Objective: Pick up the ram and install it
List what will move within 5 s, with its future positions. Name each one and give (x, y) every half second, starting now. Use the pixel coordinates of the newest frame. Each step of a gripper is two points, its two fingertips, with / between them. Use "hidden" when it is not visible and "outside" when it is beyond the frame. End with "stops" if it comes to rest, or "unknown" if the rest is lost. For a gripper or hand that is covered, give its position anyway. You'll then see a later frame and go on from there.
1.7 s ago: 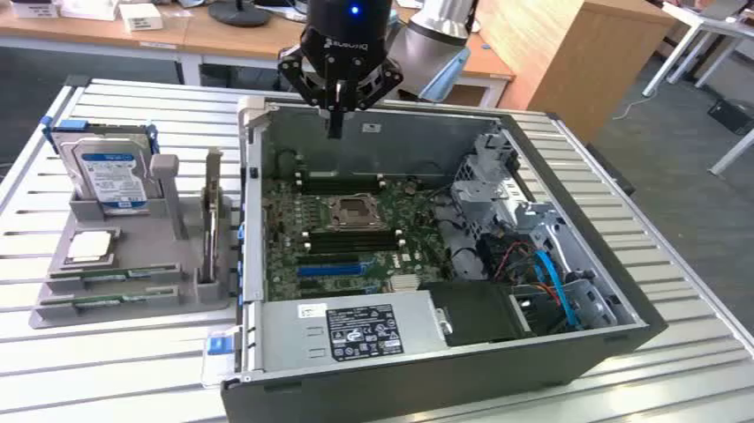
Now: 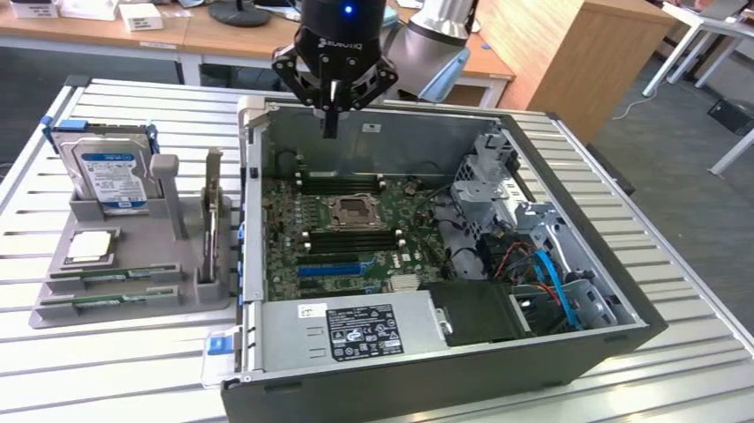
black two-finger gripper: (326, 136)/(332, 136) (320, 136)/(326, 136) (314, 136)/(320, 136) (307, 136)/(313, 136) (299, 136)/(305, 136) (291, 135)/(297, 135) (282, 135)/(288, 135) (274, 135)/(280, 135) (264, 135)/(270, 135) (254, 134)/(260, 134) (245, 134)/(250, 134)

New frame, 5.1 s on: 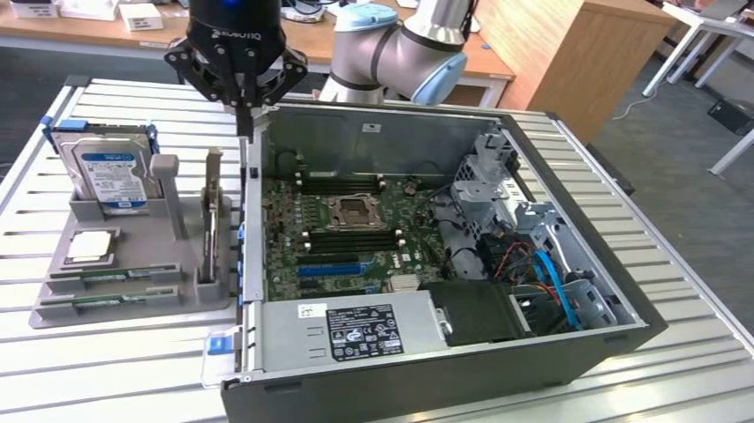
black two-finger gripper: (243, 134)/(249, 134) (232, 134)/(238, 134) (222, 134)/(228, 134) (211, 134)/(217, 134) (201, 134)/(207, 134) (192, 134)/(198, 134) (185, 134)/(191, 134) (179, 134)/(185, 134) (172, 134)/(178, 134) stops

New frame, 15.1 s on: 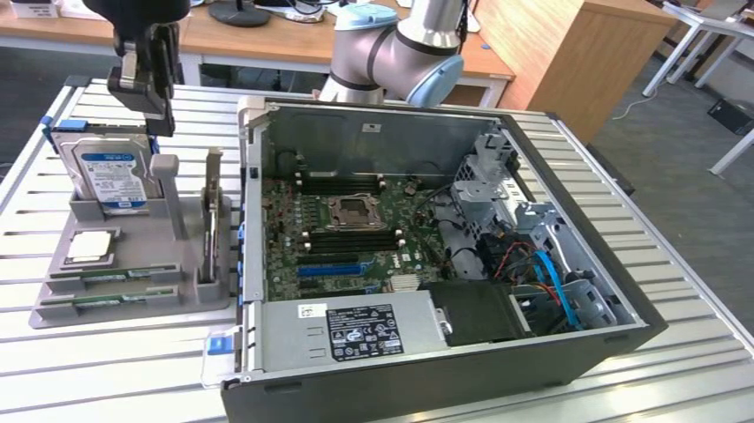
black two-finger gripper: (160, 134)/(163, 130) (160, 134)/(163, 130) (160, 134)/(163, 130) (160, 134)/(163, 130) (159, 137)/(164, 127) (157, 142)/(165, 123) (156, 146)/(167, 120) (155, 147)/(167, 118) (155, 148)/(167, 119) (157, 152)/(168, 123) (159, 157)/(169, 128)

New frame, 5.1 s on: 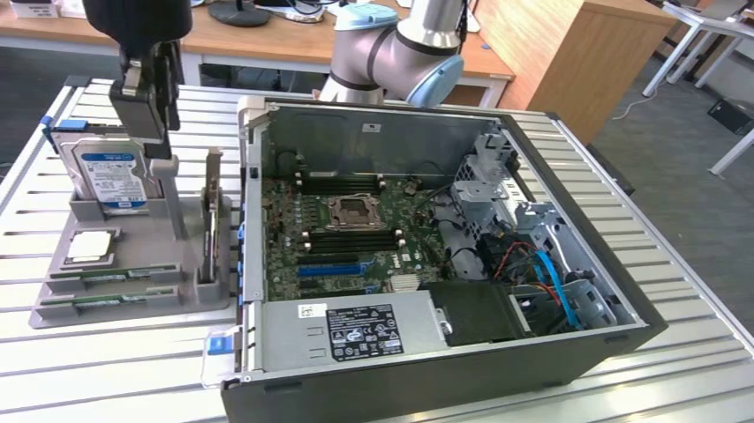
black two-finger gripper: (159, 157)/(170, 129) (158, 160)/(169, 132) (157, 160)/(167, 132) (145, 160)/(157, 132) (134, 160)/(147, 132) (122, 160)/(136, 132) (111, 160)/(126, 132) (108, 162)/(123, 133) (105, 165)/(121, 135) (102, 168)/(118, 137) (99, 170)/(115, 139)

